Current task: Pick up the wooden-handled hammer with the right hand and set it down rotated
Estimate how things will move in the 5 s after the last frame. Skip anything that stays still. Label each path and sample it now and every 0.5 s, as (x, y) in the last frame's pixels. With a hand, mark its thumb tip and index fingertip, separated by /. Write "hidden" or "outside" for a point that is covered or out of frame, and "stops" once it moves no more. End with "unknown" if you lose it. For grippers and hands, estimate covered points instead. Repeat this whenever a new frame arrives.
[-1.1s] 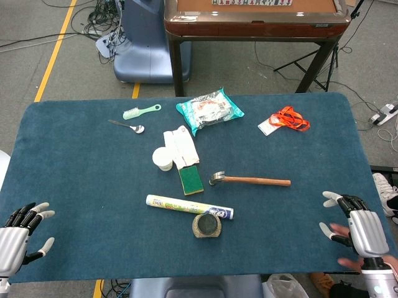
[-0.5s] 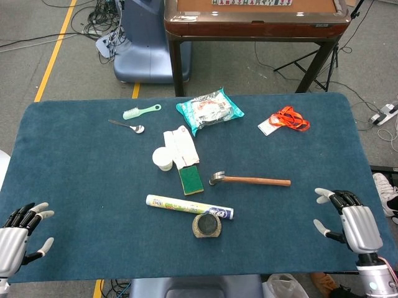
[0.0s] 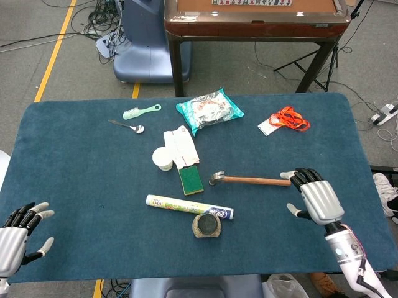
wooden-handled hammer: (249, 180) (249, 180) (249, 180) (249, 180) (249, 180) (249, 180) (250, 180) (251, 180) (254, 177) (257, 175) (259, 174)
right robot hand: (287, 205)/(280, 174) (258, 194)/(250, 167) (242, 188)/(235, 166) (239, 186)/(233, 171) (238, 184)/(233, 173) (238, 183)/(234, 174) (239, 183)/(235, 175) (240, 183)/(236, 175) (241, 182)/(237, 174) stops

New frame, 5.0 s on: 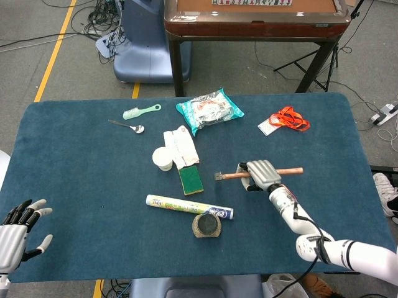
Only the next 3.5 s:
wooden-handled hammer: (259, 174) (250, 178) (238, 179) (231, 181) (242, 179) (254, 182) (256, 191) (257, 193)
right robot hand: (242, 179)/(238, 172) (234, 181)/(229, 174) (223, 182)/(218, 174) (217, 184)/(212, 177) (229, 182)/(225, 174) (245, 182)/(242, 169) (251, 188)/(248, 153) (269, 186)/(267, 147)

